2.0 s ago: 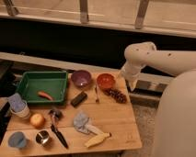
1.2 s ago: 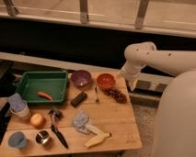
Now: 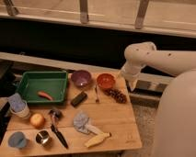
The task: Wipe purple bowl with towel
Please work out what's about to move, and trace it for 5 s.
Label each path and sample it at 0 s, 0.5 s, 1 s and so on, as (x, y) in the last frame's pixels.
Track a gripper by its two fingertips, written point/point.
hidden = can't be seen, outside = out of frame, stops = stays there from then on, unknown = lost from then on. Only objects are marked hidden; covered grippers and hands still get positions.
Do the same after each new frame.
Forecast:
robot's right gripper: (118, 78)/(135, 89) (118, 78)/(135, 89) (112, 84)/(130, 93) (100, 91)/(118, 99) (94, 96)/(112, 102) (89, 98)/(108, 103) (79, 103)/(97, 105) (77, 105)/(95, 106) (74, 108)/(92, 109) (72, 113)/(90, 113) (72, 118)/(88, 119)

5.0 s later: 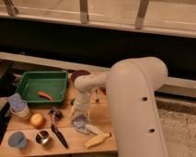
light blue-grey towel: (81, 123) (80, 126) (80, 118) (75, 104) (76, 104) (81, 92) (81, 84) (81, 83) (81, 84) (81, 80) (80, 79)
robot's right gripper: (72, 118)/(88, 119) (79, 119)/(83, 119) (81, 110)/(82, 110) (78, 96)/(79, 96) (79, 96)/(80, 96) (83, 86)/(84, 86) (83, 75)/(84, 75) (84, 76)/(85, 77) (83, 78)/(84, 78) (82, 74)/(83, 74) (83, 73)/(84, 73)

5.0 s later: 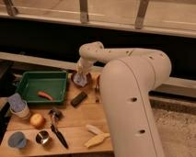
light blue-grey towel: (80, 79) (80, 79) (80, 79) (80, 79) (81, 79) (77, 79) (78, 79) (80, 80) (76, 79) (78, 81) (81, 79)
robot's right gripper: (83, 73)/(84, 73) (82, 73)/(83, 73) (81, 73)/(82, 73) (81, 73)/(82, 74) (83, 74)/(84, 75) (78, 72)/(79, 72) (79, 76)/(80, 76) (84, 76)/(85, 76) (77, 73)/(78, 73) (79, 77)/(80, 77) (84, 74)/(85, 74)

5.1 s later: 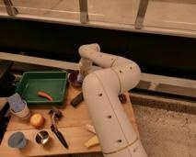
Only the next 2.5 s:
light blue-grey towel: (81, 78) (78, 79) (78, 80) (80, 80) (78, 80) (77, 81)
robot's right gripper: (84, 73)/(85, 73) (79, 74)/(80, 74) (79, 76)/(81, 77) (81, 74)/(82, 74) (73, 76)/(74, 76) (78, 77)/(79, 77)

